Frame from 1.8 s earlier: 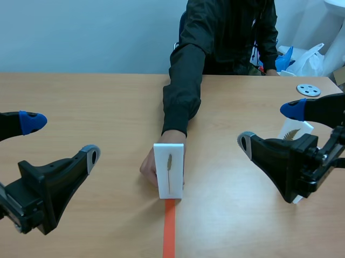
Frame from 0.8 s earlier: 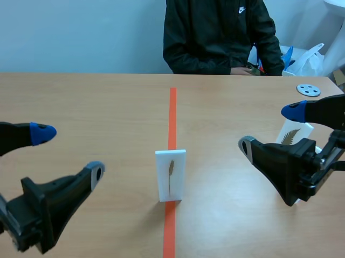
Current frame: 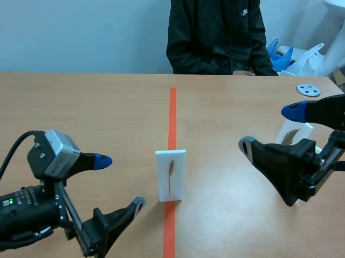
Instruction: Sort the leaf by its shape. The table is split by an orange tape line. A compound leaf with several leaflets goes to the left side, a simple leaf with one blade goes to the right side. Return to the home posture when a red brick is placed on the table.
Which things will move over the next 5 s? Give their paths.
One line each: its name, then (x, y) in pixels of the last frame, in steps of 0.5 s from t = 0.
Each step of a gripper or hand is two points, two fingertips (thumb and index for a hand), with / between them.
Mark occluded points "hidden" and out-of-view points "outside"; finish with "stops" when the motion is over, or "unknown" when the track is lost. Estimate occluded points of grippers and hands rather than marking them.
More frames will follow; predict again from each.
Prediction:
white card with narrow grass spike: (170, 176) (170, 176) (170, 176) (169, 175) (165, 174) (161, 172) (160, 171) (136, 151) (51, 111) (13, 115) (13, 131)
robot's left gripper: (112, 165)/(142, 198) (135, 175)/(163, 210) (154, 170)/(183, 201) (158, 177)/(175, 194) (171, 171)/(188, 187) (170, 175)/(174, 178) (172, 175)/(174, 176) (155, 156)/(155, 157) (55, 106)/(56, 106) (23, 121)/(24, 121) (10, 132)/(11, 132)
robot's right gripper: (244, 141)/(283, 113) (244, 139)/(283, 111) (244, 138)/(283, 110) (244, 138)/(283, 110) (244, 138)/(283, 110) (244, 139)/(283, 111) (243, 138)/(283, 111) (240, 136)/(280, 111) stops

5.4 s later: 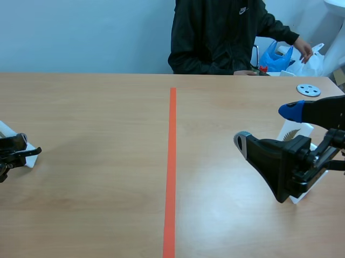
white card with ginkgo leaf: hidden hidden hidden (289, 42) (278, 37) (259, 29) (251, 33) (203, 87) (172, 147) (170, 177) (170, 178)
hand on the left: (253, 72)/(256, 75) (254, 73)/(256, 76) (253, 74)/(256, 77) (255, 73)/(258, 76) (251, 58)/(257, 61) (244, 35)/(253, 39) (240, 36)/(250, 42) (201, 89)/(194, 99) (181, 145)/(156, 153) (184, 110)/(162, 113) (181, 21)/(175, 24)
hand on the right: (301, 59)/(304, 63) (266, 63)/(270, 67) outside (287, 37)/(293, 33) (280, 33)/(282, 33) (269, 27)/(264, 33) (269, 71)/(268, 77) (263, 77)/(269, 81) stops
robot's left gripper: (19, 137)/(21, 137) (19, 138)/(24, 137) (7, 137)/(36, 132) outside/(33, 113) outside (16, 95)/(57, 113) (63, 129)/(101, 150) (63, 130)/(104, 152) stops

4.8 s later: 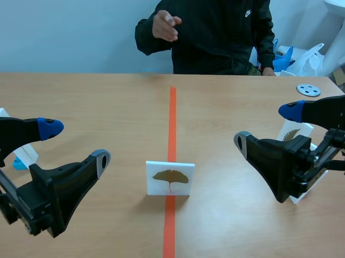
white card with ginkgo leaf: (170, 178) (170, 178) (170, 178) (170, 178) (170, 178) (170, 178) (169, 178) (168, 177) (162, 171) (109, 168) (54, 152)
robot's left gripper: (63, 130)/(104, 152) (63, 140)/(103, 164) (87, 171)/(119, 198) (108, 181)/(135, 215) (126, 176)/(152, 207) (143, 166)/(168, 196) (162, 171)/(177, 189) (168, 178)/(169, 180) (169, 174)/(170, 175) (113, 168)/(113, 169) (60, 154)/(60, 154)

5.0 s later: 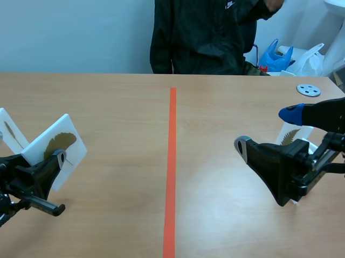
white card with ginkgo leaf: (54, 152) (36, 161) (22, 168) (19, 174) stops
red and green brick stack: (263, 73) (263, 73) (263, 73) (265, 57) (268, 30) (262, 26) (257, 39) (234, 52) (194, 103) (169, 172) (174, 175)
hand on the left: outside outside outside outside (258, 27)/(260, 32) (259, 32)/(258, 36) (262, 37)/(260, 45) (239, 46)/(231, 49) (205, 97)/(178, 94) (194, 168)/(145, 162) (204, 166)/(143, 144)
hand on the right: outside (263, 56)/(268, 58) (262, 65)/(266, 67) (264, 54)/(269, 55) (268, 26)/(276, 29) (262, 23)/(271, 29) (256, 35)/(267, 42) (259, 57)/(270, 62) (264, 76)/(272, 80) (267, 80)/(274, 83) (267, 80)/(274, 83)
robot's left gripper: (60, 154)/(60, 154) (40, 162)/(41, 162) (26, 168)/(27, 168) (20, 172)/(21, 172) (17, 173)/(24, 172) outside/(2, 144) (0, 120)/(43, 128) (42, 113)/(86, 132) (71, 123)/(116, 141) stops

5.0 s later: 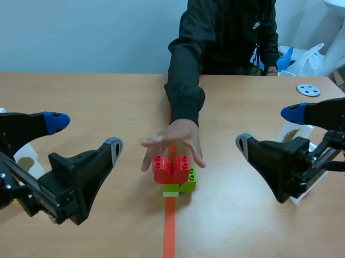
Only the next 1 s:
hand on the left: (204, 166)/(143, 144) (194, 49)/(196, 59) outside

